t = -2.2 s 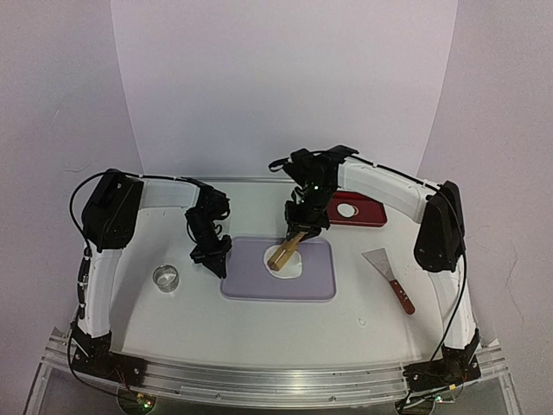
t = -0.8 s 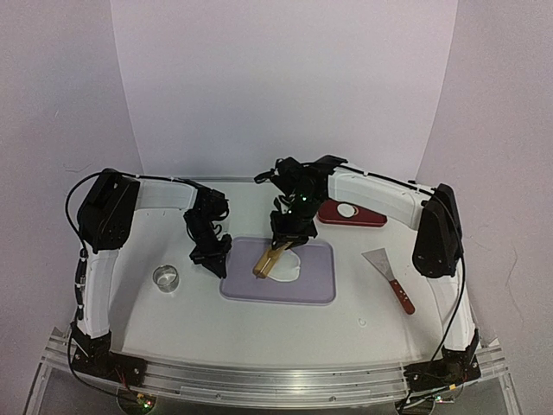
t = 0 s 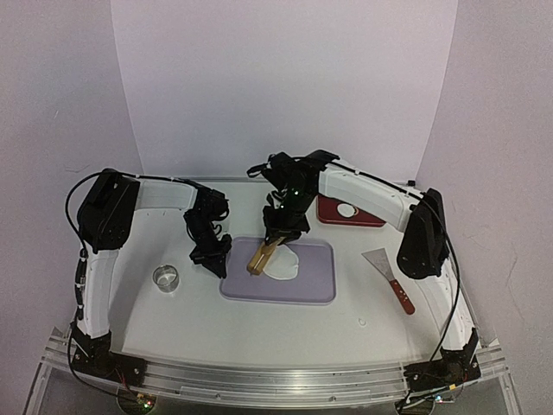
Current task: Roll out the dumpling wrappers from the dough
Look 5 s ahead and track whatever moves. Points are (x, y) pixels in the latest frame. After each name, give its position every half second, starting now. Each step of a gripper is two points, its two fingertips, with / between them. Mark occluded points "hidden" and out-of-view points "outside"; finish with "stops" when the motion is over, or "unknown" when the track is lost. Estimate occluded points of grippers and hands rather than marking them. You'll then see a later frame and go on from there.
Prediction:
wooden dough roller: (264, 255) (257, 226) (311, 215) (329, 222) (348, 229) (345, 233) (342, 235) (344, 239) (348, 244) (351, 250) (353, 252)
left gripper: (220, 278)/(226, 278) (220, 278)/(226, 278) (216, 276)/(227, 275) (208, 269)/(224, 268) (200, 262)/(220, 262) (200, 259)/(220, 259) (196, 256)/(216, 256) (181, 262)/(200, 261) (164, 270)/(180, 267) (147, 279)/(160, 274) (147, 282)/(156, 278)
right gripper: (267, 243)/(279, 244) (262, 216)/(274, 219) (318, 204)/(329, 208) (336, 212)/(346, 218) (354, 220)/(364, 227) (352, 227)/(360, 236) (344, 238)/(352, 248) (330, 242)/(344, 252) (315, 244)/(336, 254) (299, 246)/(328, 255) (291, 245)/(323, 254)

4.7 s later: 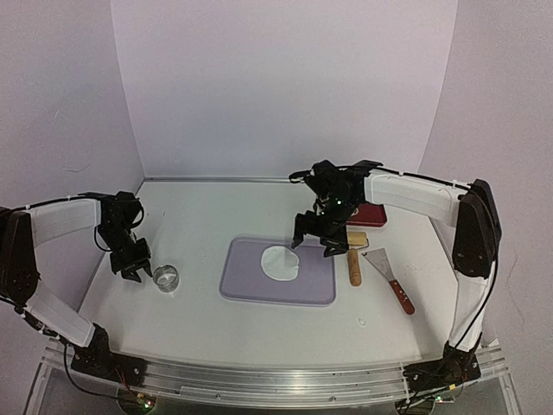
metal ring cutter: (166, 278) (168, 277) (180, 262) (226, 238) (262, 242) (275, 251) (277, 256) stops
left gripper: (140, 282)/(152, 277) (152, 282)/(159, 279) (169, 267)/(172, 265) (214, 240)/(217, 239) (251, 243)/(253, 242) (264, 252)/(266, 250) (266, 256)/(269, 254) (264, 255)/(273, 254) (258, 249)/(268, 248) (259, 245)/(265, 243) (259, 252)/(264, 250)
right gripper: (293, 247)/(325, 256) (289, 243)/(321, 252) (291, 240)/(323, 249) (310, 235)/(342, 244) (330, 241)/(359, 251) (334, 243)/(362, 254) (334, 243)/(362, 254) (334, 242)/(363, 253) (315, 228)/(345, 237) (284, 250)/(298, 254) (282, 252)/(289, 255)

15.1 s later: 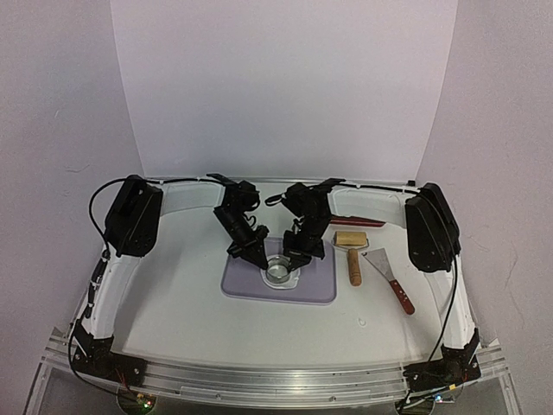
metal ring cutter: (277, 269) (274, 265) (270, 260) (270, 259) (271, 260) (275, 262) (277, 263) (278, 264) (279, 265) (279, 264) (277, 260)
flattened white dough: (280, 272) (276, 268) (273, 264) (272, 263) (274, 264) (277, 265) (279, 266) (280, 267) (282, 269) (280, 268) (276, 265)
left gripper: (264, 270)/(268, 267) (260, 265)/(264, 263) (257, 261)/(260, 258) (253, 260)/(259, 257) (245, 258)/(257, 254) (241, 251)/(253, 246) (251, 252)/(263, 248) (258, 258)/(269, 254) (262, 262)/(270, 258) (259, 263)/(263, 262) (251, 263)/(254, 261)
right gripper: (287, 269)/(290, 271) (283, 264)/(286, 266) (279, 259)/(282, 262) (278, 259)/(281, 261) (281, 260)/(283, 262) (285, 261)/(288, 263) (286, 262)/(289, 264) (287, 263)/(290, 265) (289, 265)/(292, 267) (289, 263)/(292, 264) (287, 256)/(291, 257)

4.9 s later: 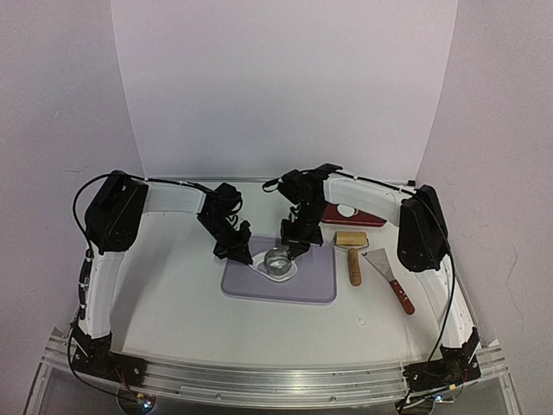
metal ring cutter: (277, 261) (276, 255) (283, 258) (297, 251) (343, 283) (371, 306) stops
flattened white dough: (275, 265) (281, 265) (282, 265) (281, 265) (283, 266) (283, 268) (284, 269) (285, 270) (286, 273) (289, 278) (289, 278)
left gripper: (249, 265)/(252, 263) (259, 258)/(262, 256) (268, 248)/(272, 246) (268, 250)/(271, 248) (275, 255)/(278, 253) (281, 262)/(285, 260) (287, 266)/(291, 264) (291, 272)/(294, 270) (294, 281)/(298, 279) (303, 292)/(308, 290) (304, 291)/(308, 289)
right gripper: (288, 257)/(291, 259) (285, 251)/(289, 253) (293, 255)/(296, 256) (307, 248)/(311, 250) (353, 279)/(357, 281) (364, 285)/(378, 288) (348, 257)/(368, 262) (339, 229)/(358, 237) (340, 215)/(359, 225) (329, 219)/(346, 230) (324, 223)/(340, 233)

